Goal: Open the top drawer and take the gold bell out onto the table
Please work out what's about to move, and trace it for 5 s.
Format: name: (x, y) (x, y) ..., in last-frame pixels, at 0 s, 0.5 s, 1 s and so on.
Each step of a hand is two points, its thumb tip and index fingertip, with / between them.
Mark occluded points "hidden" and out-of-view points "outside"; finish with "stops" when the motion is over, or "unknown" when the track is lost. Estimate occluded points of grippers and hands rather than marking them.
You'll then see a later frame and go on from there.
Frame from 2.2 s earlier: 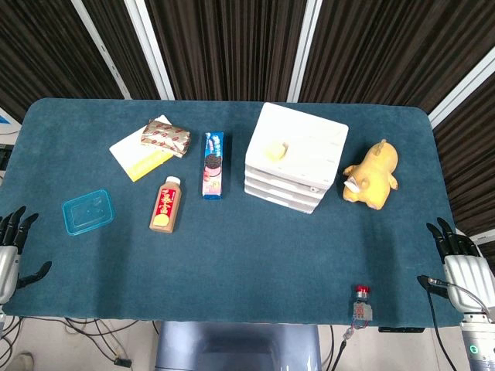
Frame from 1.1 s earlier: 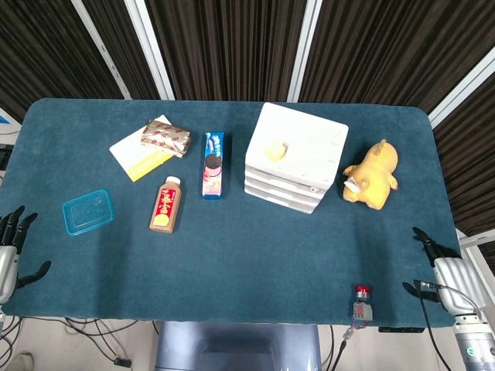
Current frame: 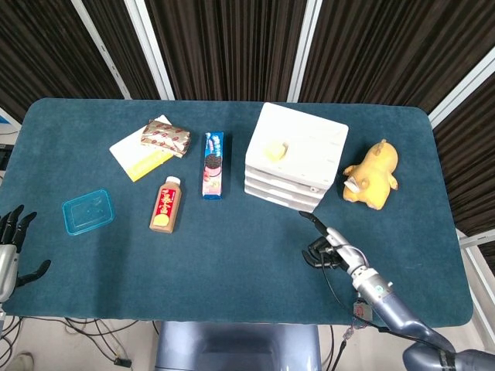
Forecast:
clear plastic top drawer: (292, 158) (292, 158) (292, 158) (292, 158) (292, 158) (292, 157) (291, 157) (290, 158) (289, 162) (286, 168) (284, 174)
right robot hand: (302, 250)/(299, 212) (285, 226)/(284, 192) (274, 216)/(274, 184) (269, 212)/(270, 182) (271, 210)/(271, 180) (271, 209)/(272, 179) (269, 208)/(270, 179) (267, 210)/(268, 180) (266, 213)/(266, 183) (264, 220)/(262, 189) (263, 225)/(259, 195)

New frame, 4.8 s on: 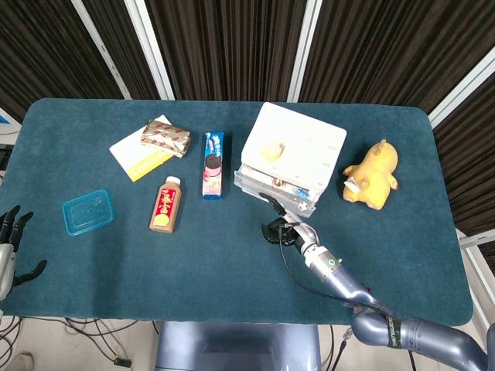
clear plastic top drawer: (285, 172) (284, 175) (285, 177) (285, 177) (285, 177) (285, 177) (285, 177) (284, 178) (284, 181) (283, 182) (282, 187)
small gold bell: (278, 182) (278, 184) (280, 185) (280, 185) (280, 185) (280, 185) (280, 185) (280, 185) (280, 187) (279, 188) (278, 193)
right robot hand: (262, 224)/(259, 193) (264, 227)/(259, 198) (268, 230)/(264, 200) (272, 237)/(268, 206) (278, 249)/(274, 210) (280, 236)/(276, 196) (275, 224)/(270, 187) (270, 223)/(264, 190) (269, 225)/(262, 196) (269, 226)/(261, 199) (269, 231)/(261, 204)

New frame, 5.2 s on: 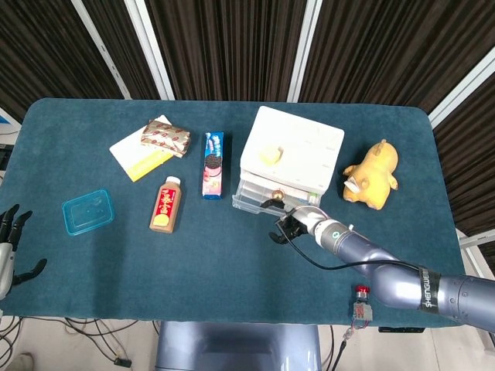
clear plastic top drawer: (282, 189) (281, 194) (280, 196) stops
small gold bell: (278, 196) (277, 201) (276, 203) stops
right robot hand: (269, 233)/(261, 206) (270, 238)/(258, 213) (270, 240)/(258, 216) (271, 243)/(258, 219) (274, 236)/(265, 200) (292, 226)/(274, 183) (288, 220)/(263, 183) (291, 219)/(265, 187) (292, 216)/(266, 188) stops

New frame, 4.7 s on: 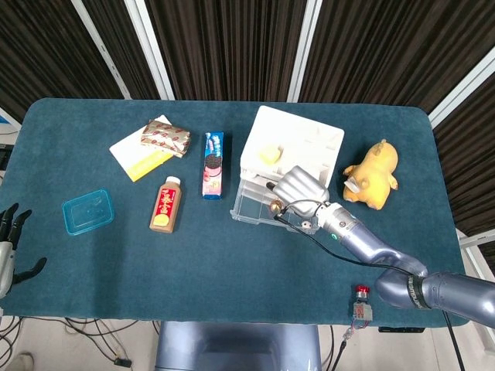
right robot hand: (291, 214)/(268, 187) (287, 215)/(266, 191) (285, 215)/(265, 193) (285, 214)/(267, 193) (283, 213)/(265, 193) (282, 213)/(264, 193) (282, 213)/(264, 194) (281, 211)/(264, 192) (278, 213)/(260, 196) stops

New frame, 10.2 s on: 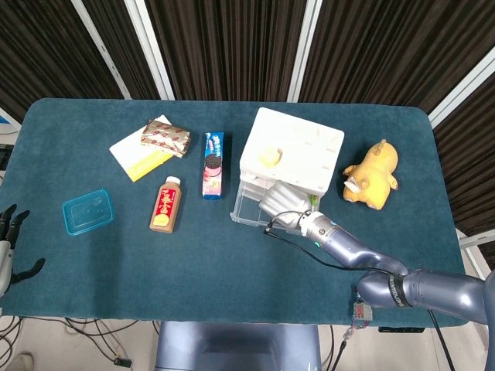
small gold bell: hidden hidden hidden hidden (311, 199) (355, 213) (359, 238) (342, 247) (329, 249) (323, 250) (321, 250)
right robot hand: (275, 214)/(263, 204) (274, 213)/(264, 204) (274, 213)/(264, 202) (281, 208)/(272, 197) (312, 203)/(304, 192) (357, 219)/(349, 206) (361, 243)/(353, 230) (346, 253)/(337, 241) (333, 255)/(324, 243) (326, 256)/(318, 244) (324, 256)/(316, 244)

